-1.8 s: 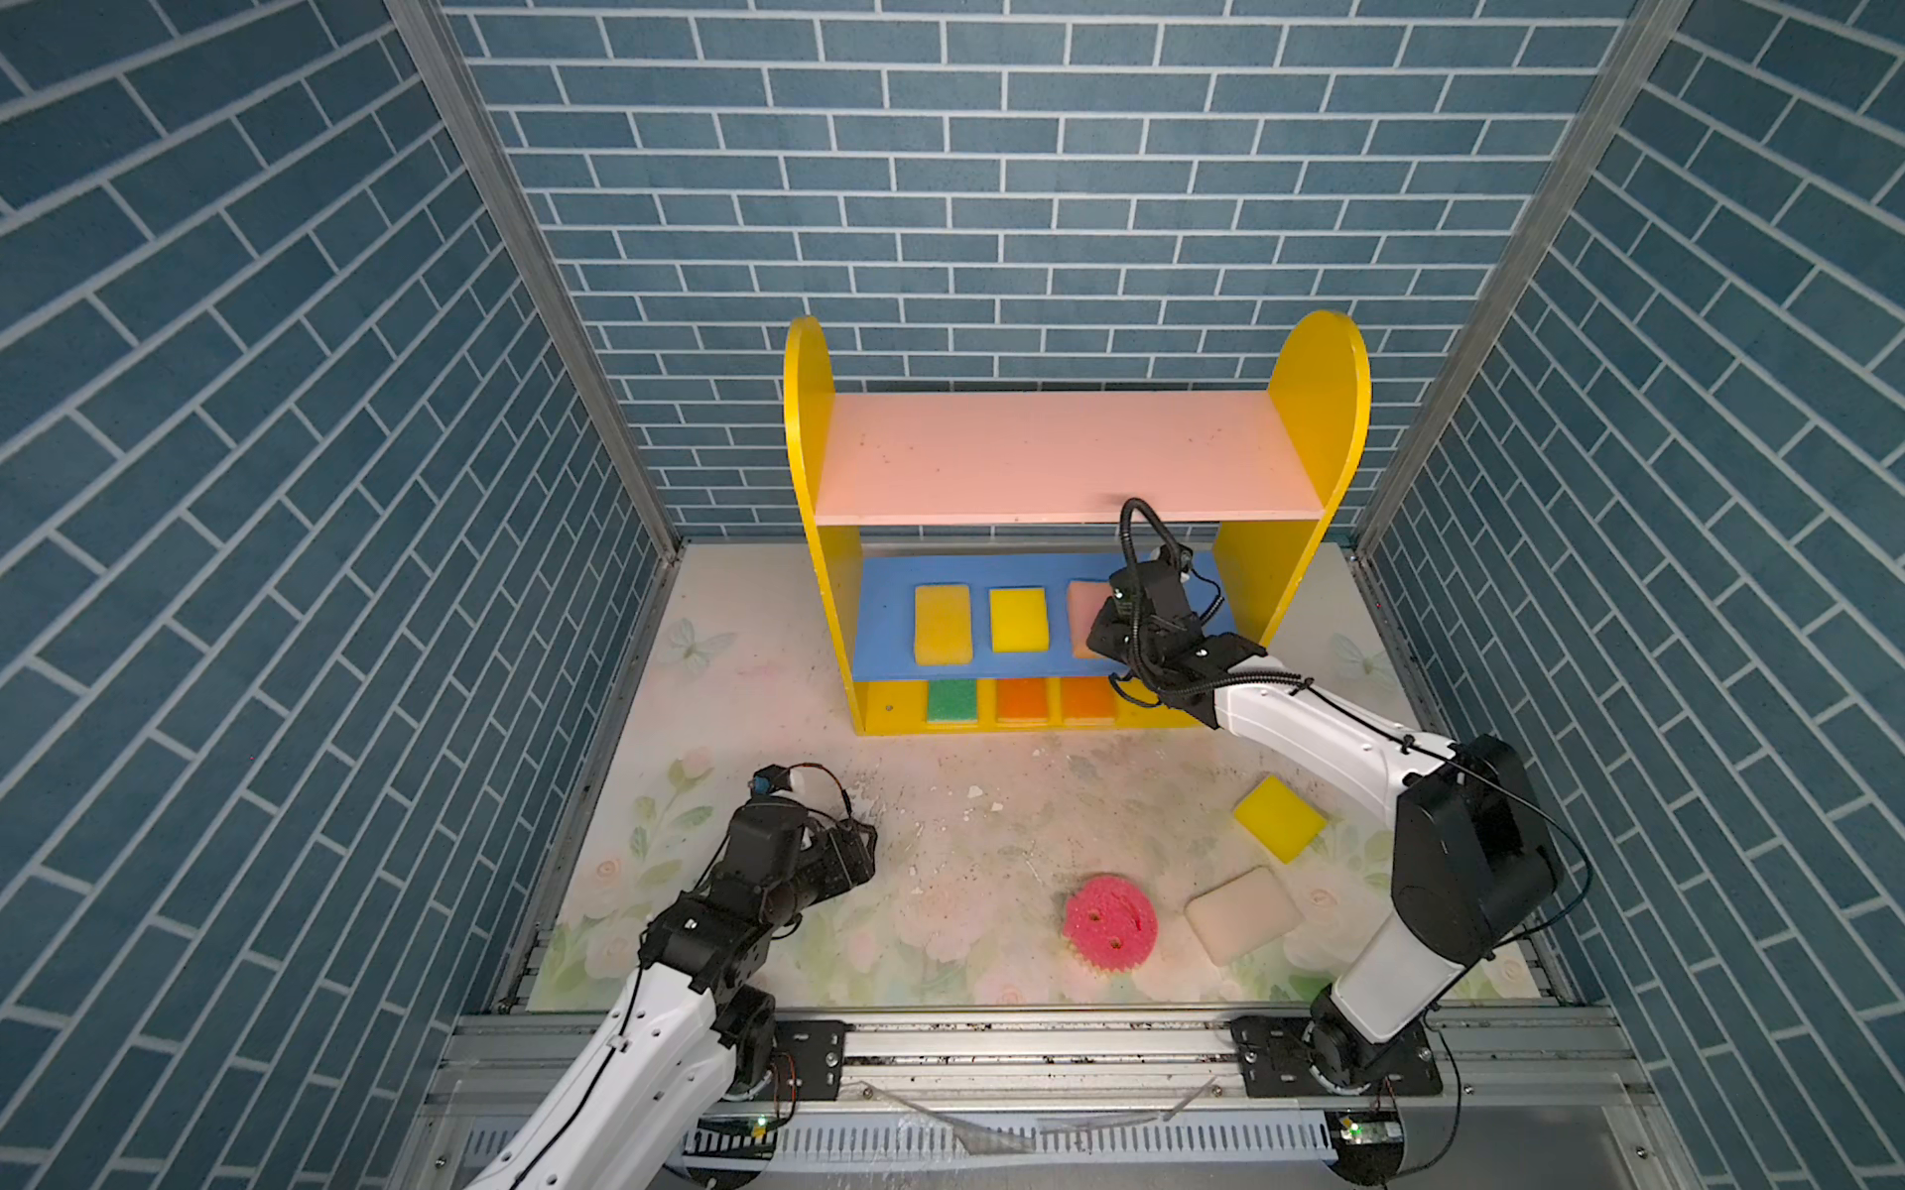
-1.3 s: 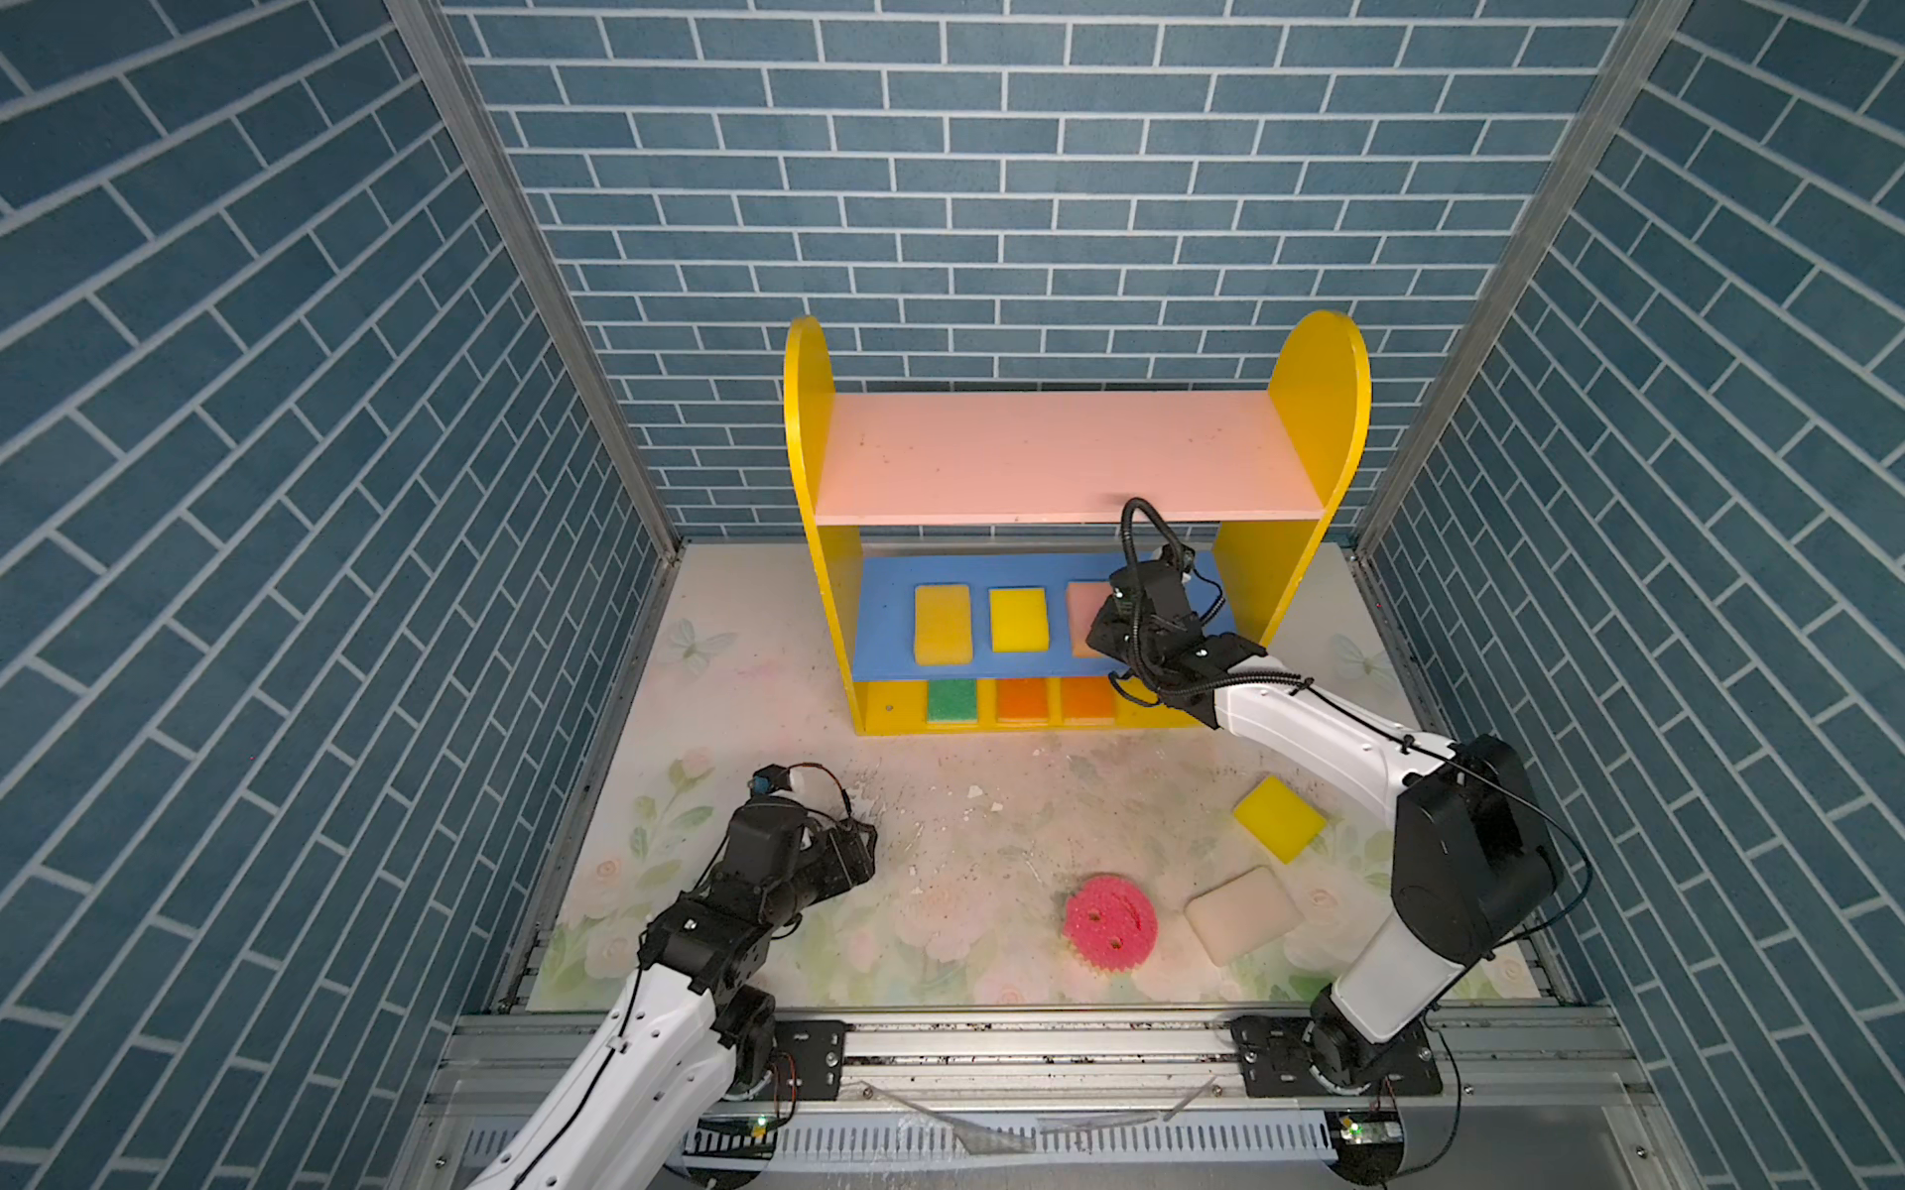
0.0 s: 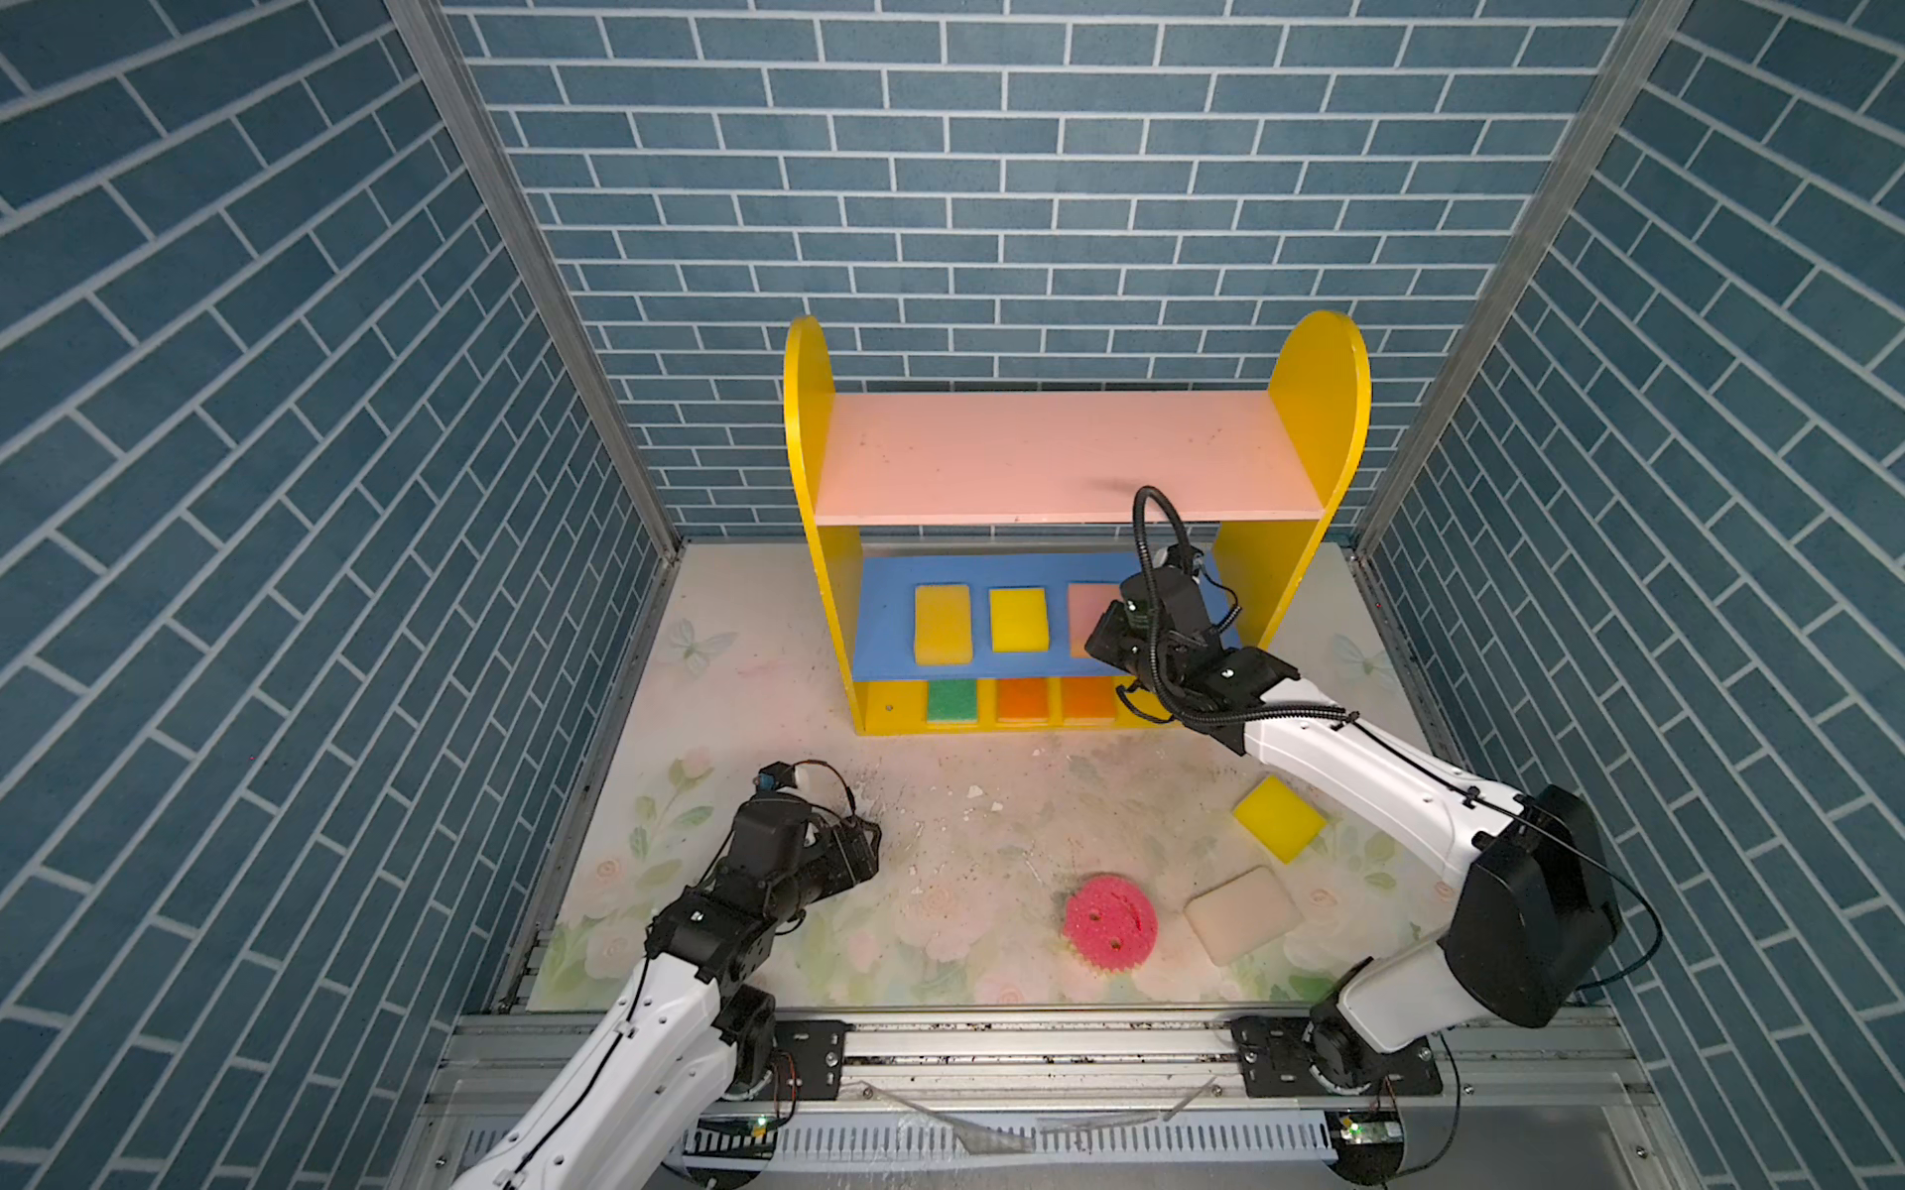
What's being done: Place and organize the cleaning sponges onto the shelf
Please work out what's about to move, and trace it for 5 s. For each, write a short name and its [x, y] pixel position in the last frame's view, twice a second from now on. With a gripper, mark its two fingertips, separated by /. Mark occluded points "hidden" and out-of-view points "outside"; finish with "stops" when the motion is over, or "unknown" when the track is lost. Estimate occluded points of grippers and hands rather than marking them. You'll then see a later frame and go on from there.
beige rectangular sponge: [1241, 913] [1241, 913] [1241, 913] [1241, 913] [1241, 913] [1233, 908] [1192, 884] [1152, 859] [1101, 835] [1025, 821] [988, 814]
robot's right gripper: [1112, 619]/[1112, 619] [1114, 641]/[1114, 642] [1111, 642]/[1111, 642] [1113, 639]/[1113, 639] [1155, 684]/[1155, 684] [1154, 802]/[1196, 816] [1205, 869]/[1262, 894] [1201, 873]/[1208, 876] [1094, 804]/[1097, 804] [997, 792]/[999, 792] [955, 807]/[982, 800]

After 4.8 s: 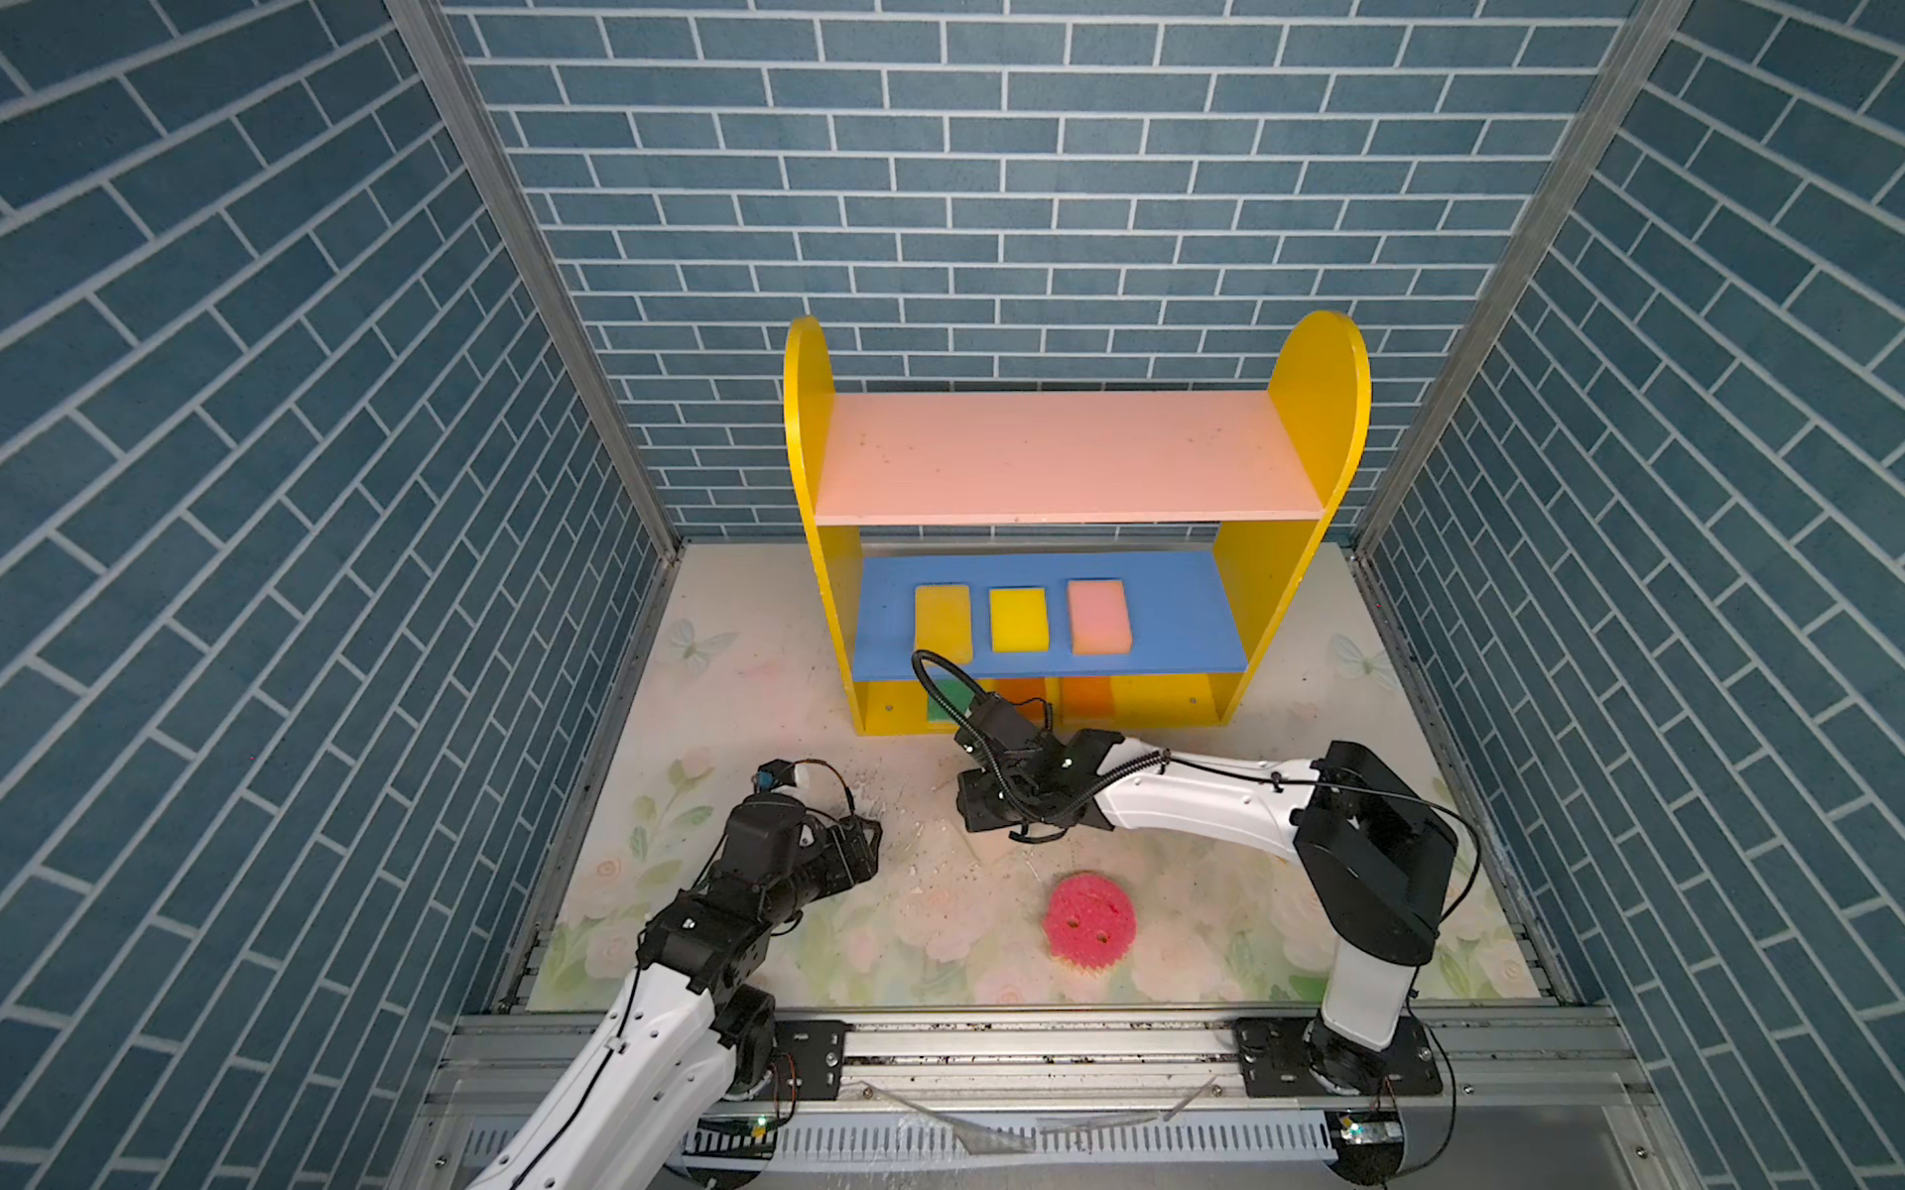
beige rectangular sponge: [991, 815] [982, 812] [982, 812] [984, 812] [988, 814] [983, 818] [975, 804] [968, 701] [961, 577] [948, 511] [934, 445]
robot's left gripper: [826, 848]/[879, 829] [836, 855]/[884, 836] [878, 852]/[928, 837] [899, 828]/[951, 812] [913, 812]/[963, 796] [920, 807]/[967, 792] [915, 797]/[961, 781] [833, 726]/[894, 718] [812, 631]/[888, 638] [828, 511]/[913, 530] [863, 462]/[948, 484]
robot's right gripper: [960, 804]/[983, 800] [988, 786]/[1019, 777] [1086, 807]/[1113, 808] [1061, 815]/[1085, 818] [1004, 817]/[1031, 818] [994, 832]/[1006, 832] [1000, 826]/[1000, 826] [996, 732]/[997, 732] [1004, 589]/[1005, 589] [966, 483]/[967, 483] [959, 461]/[960, 461]

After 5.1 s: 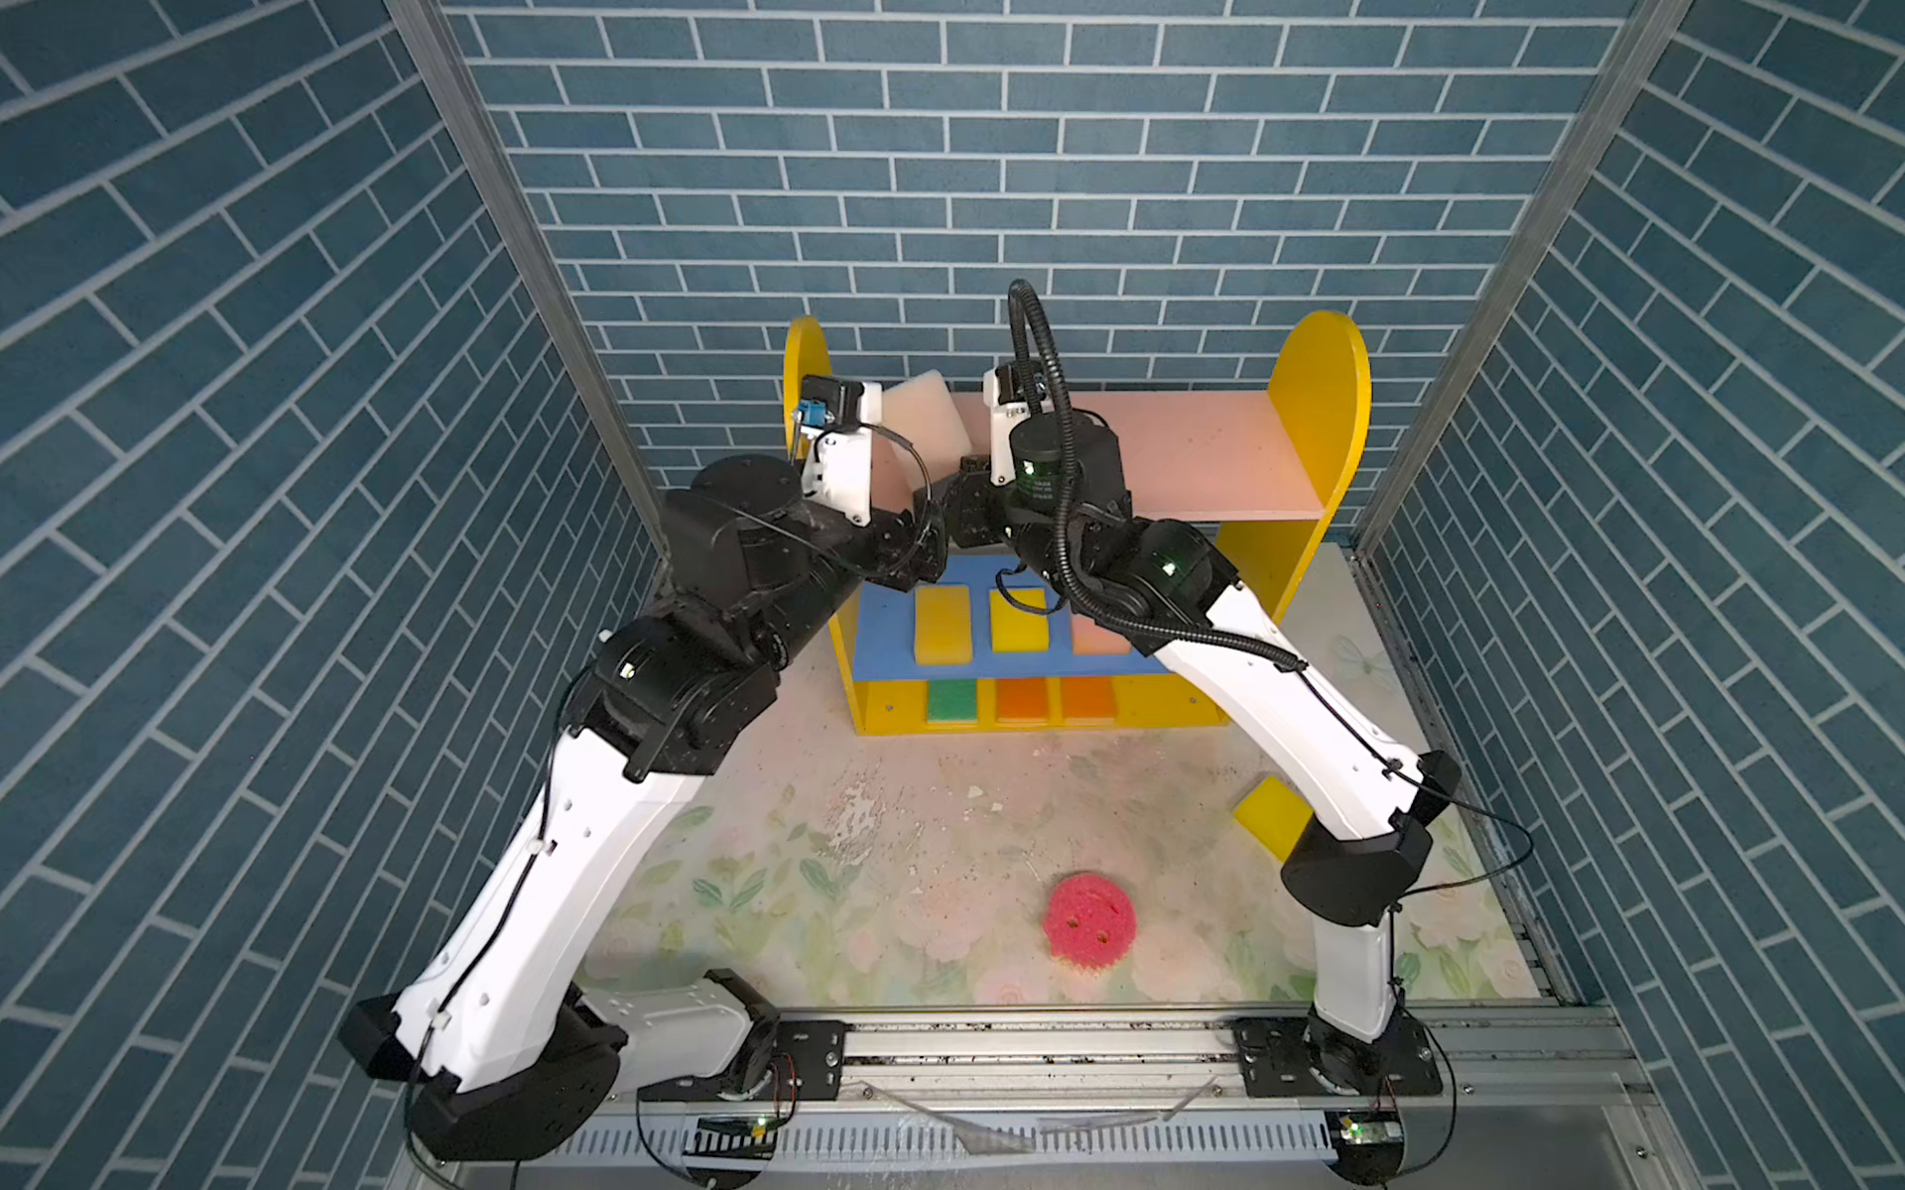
beige rectangular sponge: [932, 431] [938, 446] [947, 461] [949, 473] [949, 472] [949, 470] [949, 467] [952, 464] [974, 494] [994, 556] [947, 794]
robot's left gripper: [869, 459]/[954, 480] [868, 456]/[950, 473] [863, 456]/[941, 469] [857, 455]/[935, 465] [852, 458]/[930, 468] [861, 471]/[936, 478] [886, 473]/[956, 476] [860, 478]/[930, 478] [797, 493]/[868, 484] [787, 530]/[857, 525] [767, 667]/[840, 668]
robot's right gripper: [964, 462]/[965, 462] [960, 468]/[977, 467] [953, 472]/[975, 471] [954, 475]/[989, 473] [968, 469]/[1006, 468] [966, 480]/[1004, 478] [967, 479]/[981, 479] [973, 484]/[974, 484] [1005, 520]/[1006, 519] [1025, 591]/[1026, 591] [975, 804]/[976, 804]

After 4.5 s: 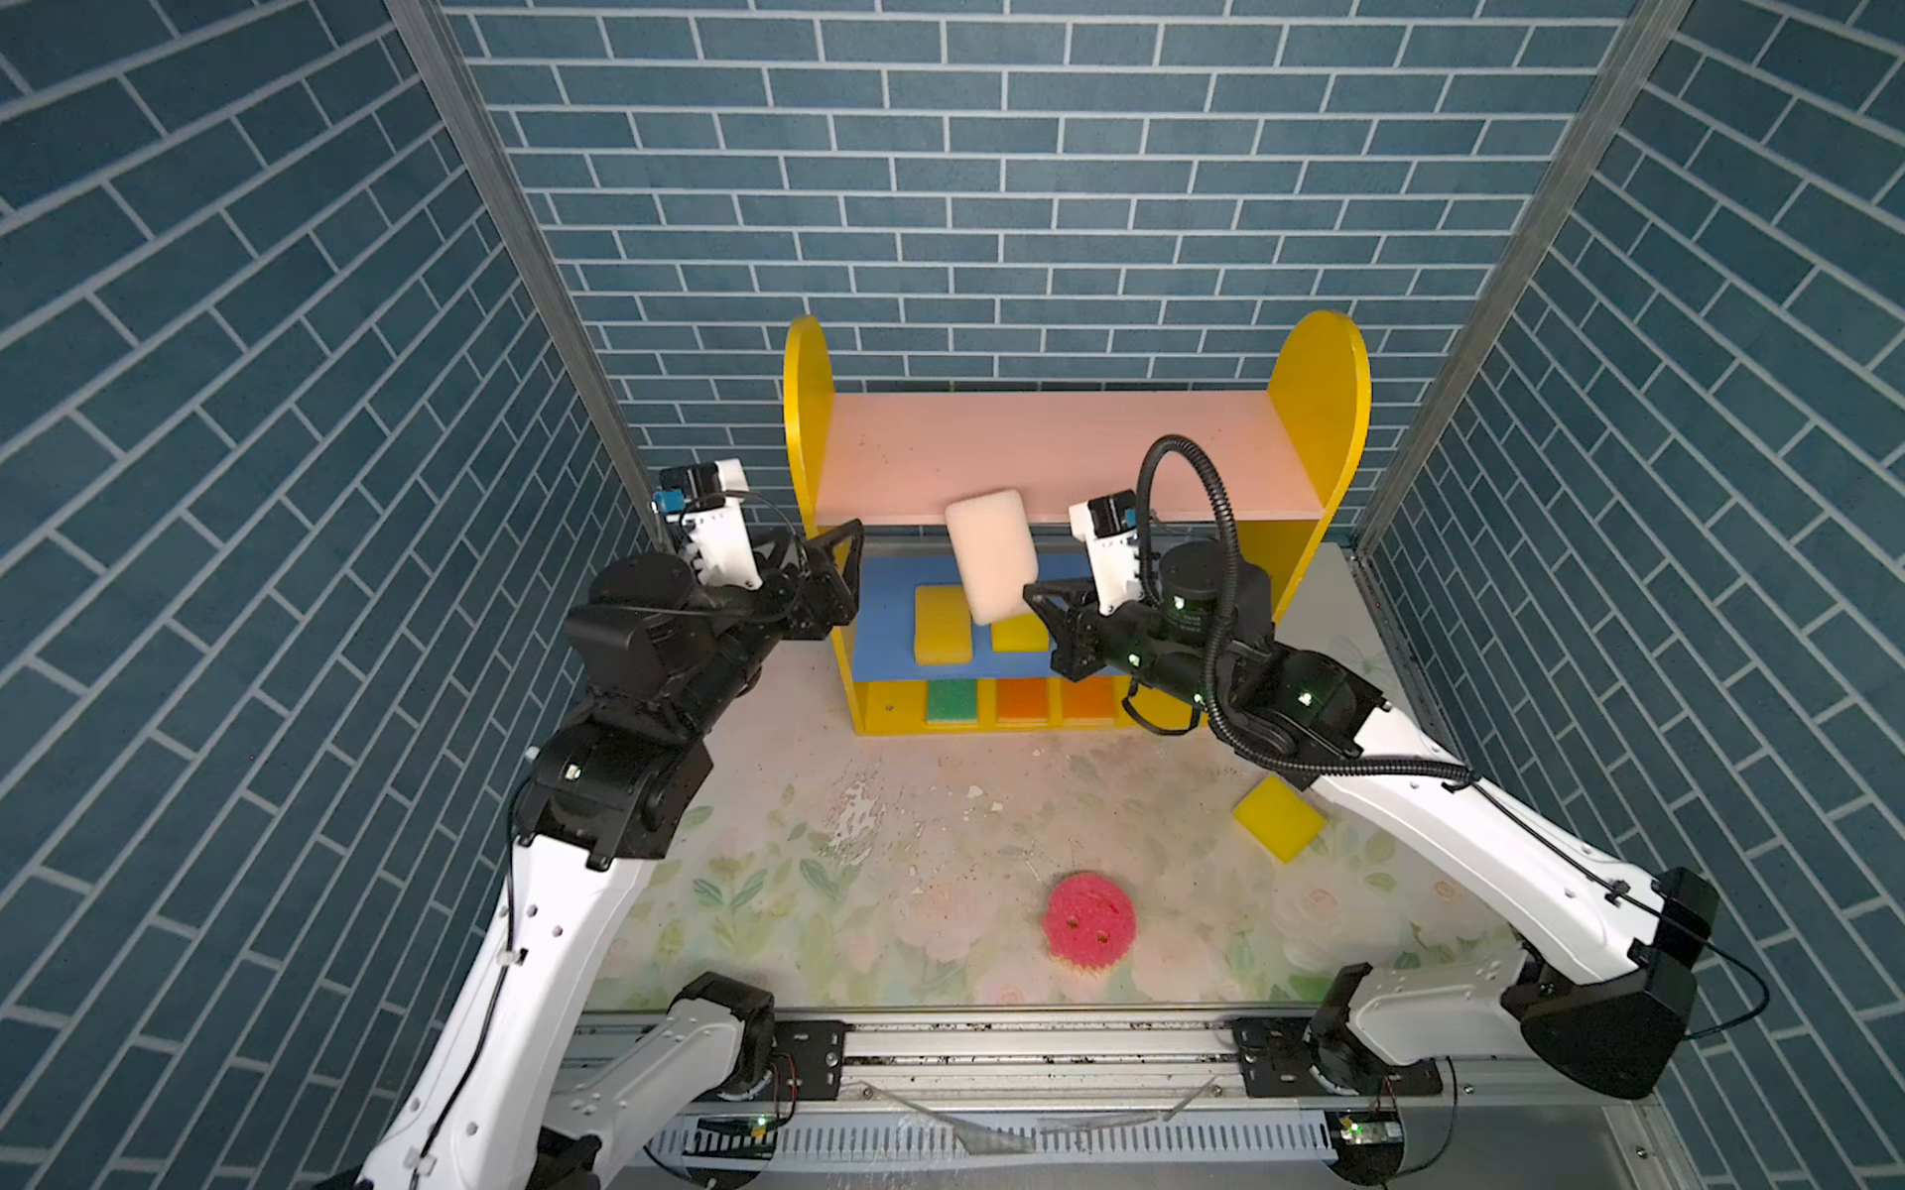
beige rectangular sponge: [994, 556] [947, 794] [947, 842] stops
bright yellow square sponge: [1018, 619] [1018, 619] [1018, 619] [1018, 619] [1018, 619] [1018, 619] [1018, 619] [1018, 619] [1023, 619] [1029, 617] [963, 666]
robot's left gripper: [786, 530]/[857, 525] [767, 667]/[840, 668] [772, 708]/[842, 705] [773, 717]/[843, 713] [770, 743]/[840, 739] [766, 748]/[837, 743] [761, 755]/[833, 750] [763, 755]/[835, 749] [761, 755]/[833, 749] [766, 755]/[837, 749] [770, 736]/[841, 730]
robot's right gripper: [1025, 591]/[1026, 591] [975, 804]/[976, 804] [974, 855]/[975, 854] [1009, 796]/[1032, 793] [1029, 696]/[1055, 692] [997, 629]/[1021, 623] [983, 619]/[1007, 610] [1003, 623]/[1003, 623] [1012, 625]/[1013, 624] [1031, 618]/[1031, 618] [964, 693]/[965, 693]

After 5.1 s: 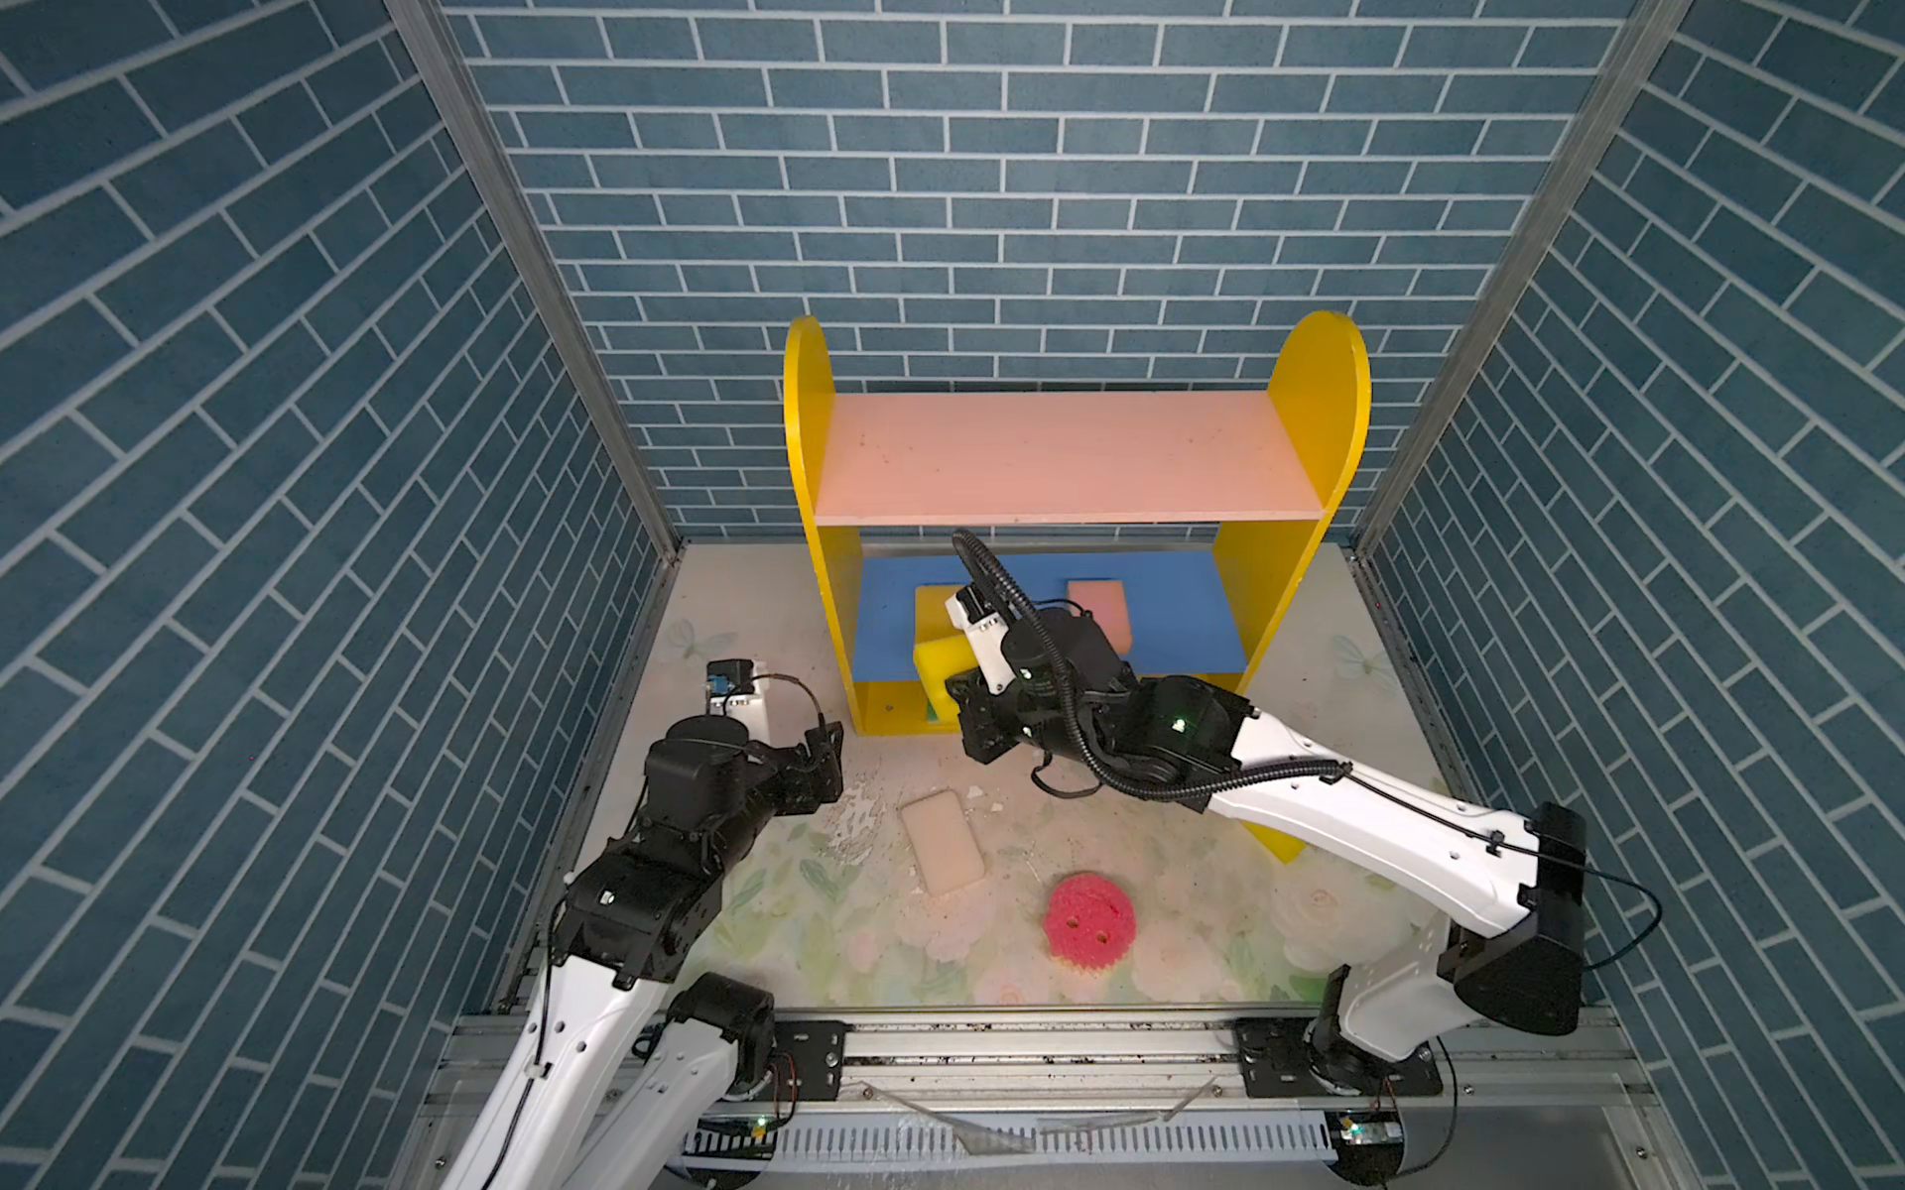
bright yellow square sponge: [949, 675] [899, 562] [907, 465] [941, 457] [953, 464] [956, 464] [953, 464] [939, 461] [928, 459] stops
robot's left gripper: [768, 734]/[840, 728] [778, 722]/[848, 716] [797, 591]/[864, 590] [824, 516]/[886, 514] [837, 516]/[894, 512] [838, 515]/[895, 512] [825, 515]/[884, 514] [821, 518]/[881, 516] [821, 521]/[881, 519] [822, 524]/[882, 522] [864, 524]/[883, 523]
robot's right gripper: [948, 686]/[949, 686] [892, 560]/[893, 559] [901, 474]/[902, 474] [924, 464]/[925, 463] [907, 460]/[931, 454] [958, 437]/[984, 431] [990, 445]/[1019, 441] [957, 459]/[977, 456] [946, 461]/[962, 459] stops

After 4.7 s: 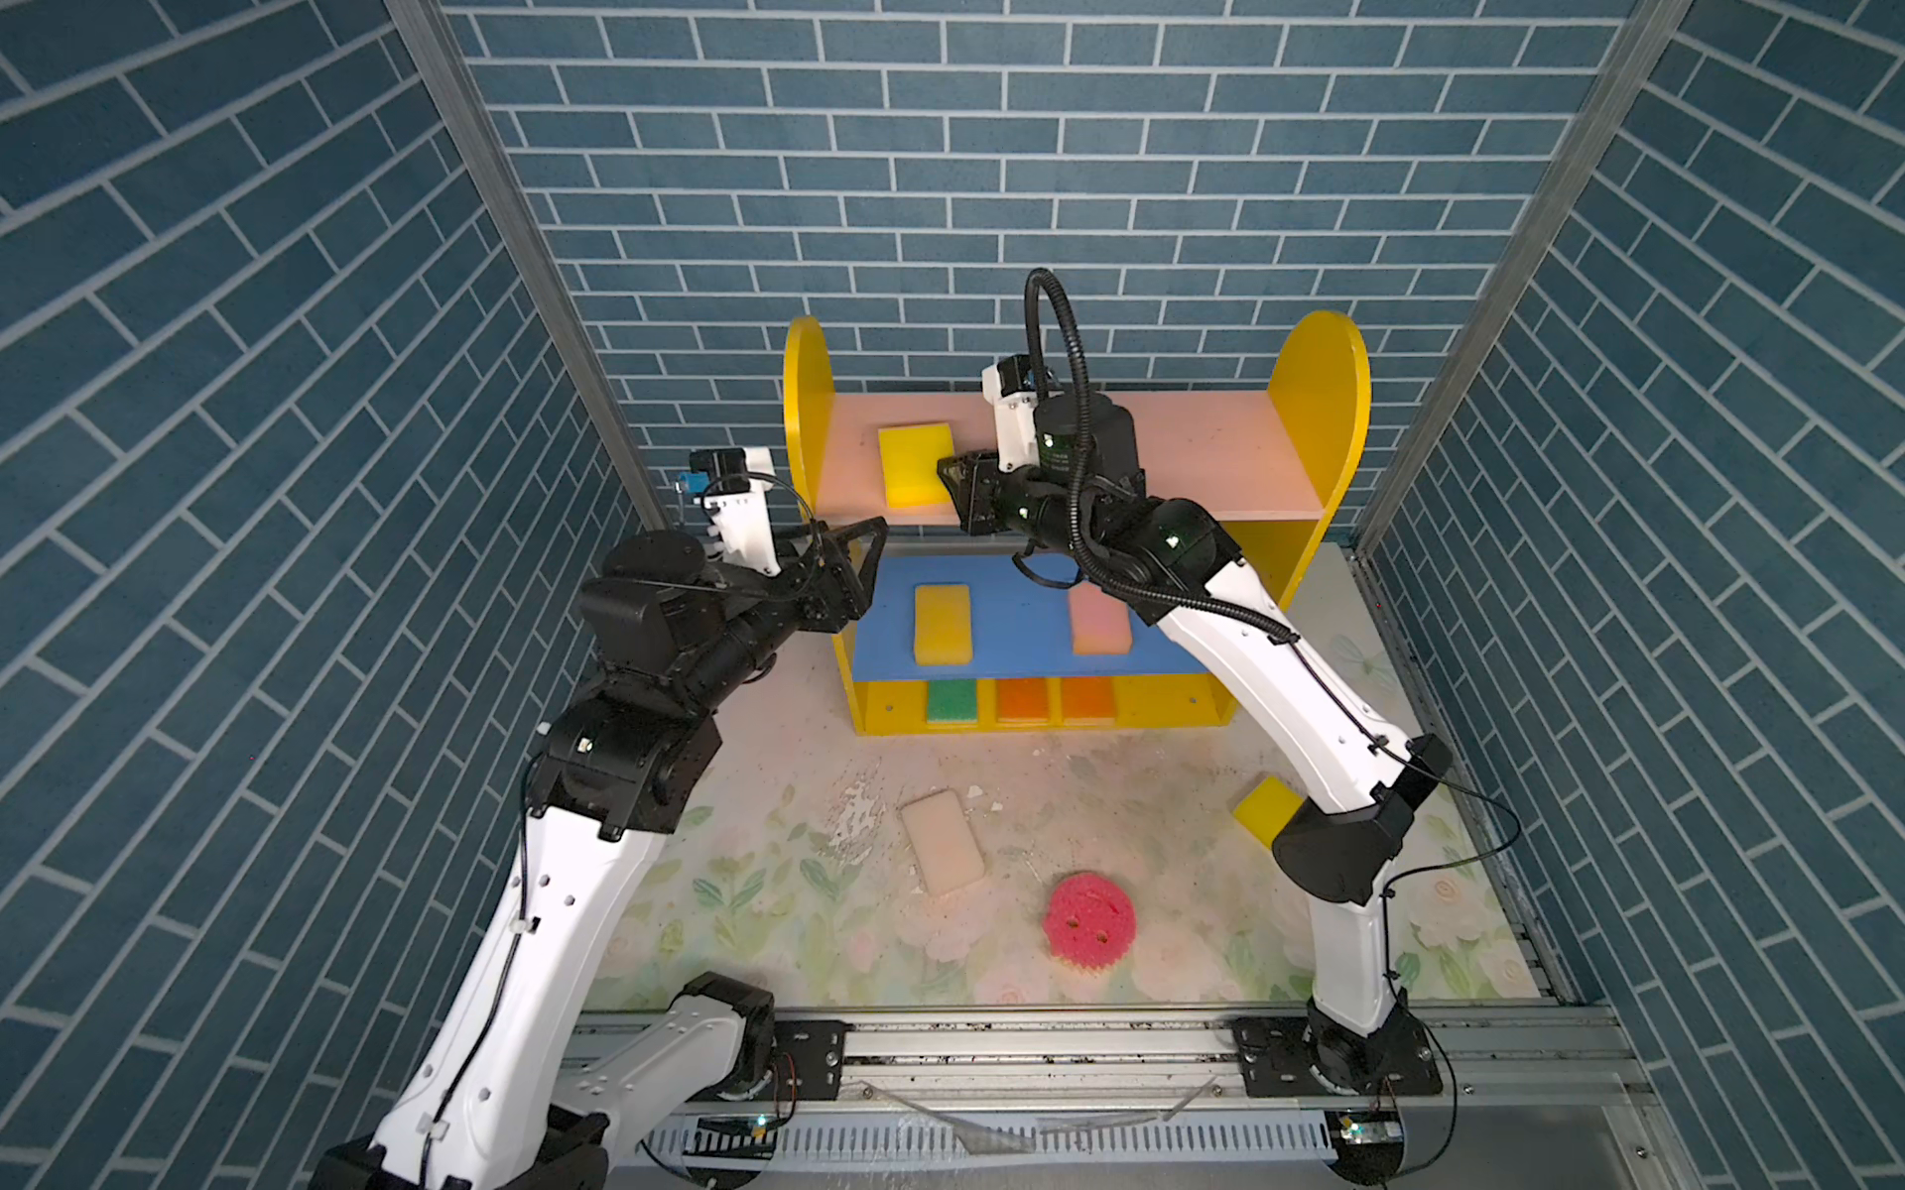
robot's left gripper: [826, 526]/[880, 523] [870, 521]/[894, 519] [869, 520]/[902, 517] [866, 519]/[893, 517] [853, 519]/[882, 517] [852, 521]/[882, 519] [852, 522]/[882, 520] [851, 526]/[882, 524] [851, 527]/[882, 525] [850, 527]/[882, 526] [822, 561]/[862, 561]
robot's right gripper: [936, 469]/[956, 467] [938, 470]/[962, 468] [945, 458]/[976, 457] [939, 491]/[954, 489] [945, 510]/[951, 509] [951, 496]/[957, 495] [949, 494]/[956, 493] [957, 487]/[964, 487] [957, 486]/[963, 486] [976, 481]/[982, 480] [979, 526]/[991, 523]

